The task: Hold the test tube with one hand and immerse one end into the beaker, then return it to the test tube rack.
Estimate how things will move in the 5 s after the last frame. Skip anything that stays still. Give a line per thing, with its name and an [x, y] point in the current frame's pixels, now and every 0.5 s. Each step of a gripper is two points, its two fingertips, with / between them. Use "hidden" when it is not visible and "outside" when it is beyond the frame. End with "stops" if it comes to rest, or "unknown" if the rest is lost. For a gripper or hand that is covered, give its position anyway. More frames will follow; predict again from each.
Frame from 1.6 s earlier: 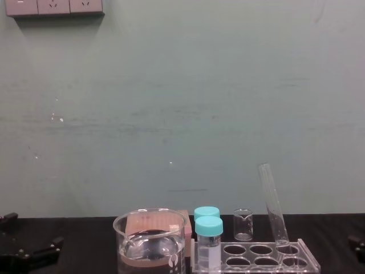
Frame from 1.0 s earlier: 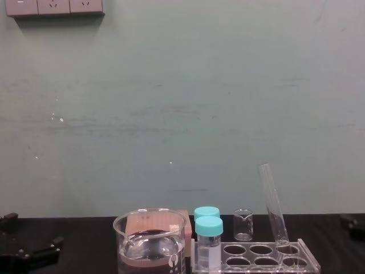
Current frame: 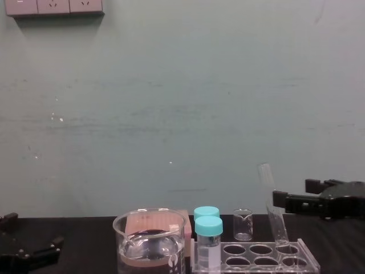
clear glass test tube: [278, 225] [278, 225] [278, 225] [278, 225] [277, 225] [280, 221] [283, 210] [285, 164] [289, 101] [296, 106] [298, 120]
right gripper: [277, 199]/[309, 186] [267, 200]/[296, 188] [257, 202]/[283, 190] [253, 202]/[274, 192] [259, 200]/[271, 194] [264, 194]/[274, 190] [269, 181]/[279, 177] [275, 134]/[286, 132] [281, 70]/[293, 68] [288, 76]/[301, 74] [289, 90]/[302, 88]

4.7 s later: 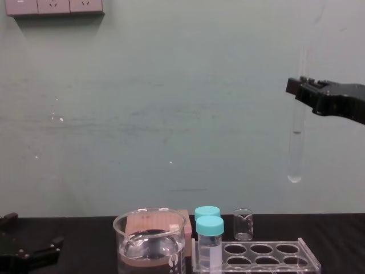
clear glass test tube: [298, 116] [297, 123] [296, 130] [295, 138] [232, 112] [160, 112] [148, 154] [150, 172] [149, 185] [152, 192] [154, 193]
right gripper: [290, 86]/[303, 84] [289, 93]/[301, 91] [287, 100]/[299, 98] [286, 107]/[297, 104] [224, 80]/[235, 77] [151, 76]/[162, 74] [136, 118]/[148, 116] [138, 138]/[150, 135] [138, 152]/[149, 148] [141, 159]/[151, 156] [142, 160]/[153, 157]

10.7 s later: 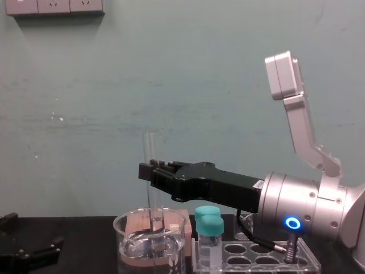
clear glass test tube: [155, 203] [155, 200] [178, 147] [201, 94] [230, 79] [267, 124] [297, 163] [294, 179] [290, 191] [292, 201] [291, 211]
right gripper: [143, 171]/[153, 167] [142, 168]/[153, 165] [168, 114]/[179, 111] [193, 59]/[205, 57] [223, 44]/[235, 42] [259, 89]/[271, 88] [287, 129]/[300, 127] [285, 145]/[297, 144] [280, 157]/[292, 155] [282, 168]/[293, 165] [282, 178]/[293, 176]

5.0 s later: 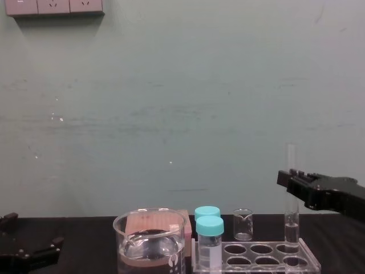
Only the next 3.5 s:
clear glass test tube: [291, 211] [291, 215] [290, 219] [290, 221] [289, 223] [288, 224] [284, 225] [283, 225]
right gripper: [282, 178]/[293, 176] [281, 183]/[292, 180] [280, 187]/[291, 185] [279, 190]/[290, 188] [279, 192]/[290, 190] [276, 194]/[292, 191] [270, 194]/[297, 189] [287, 157]/[323, 151]

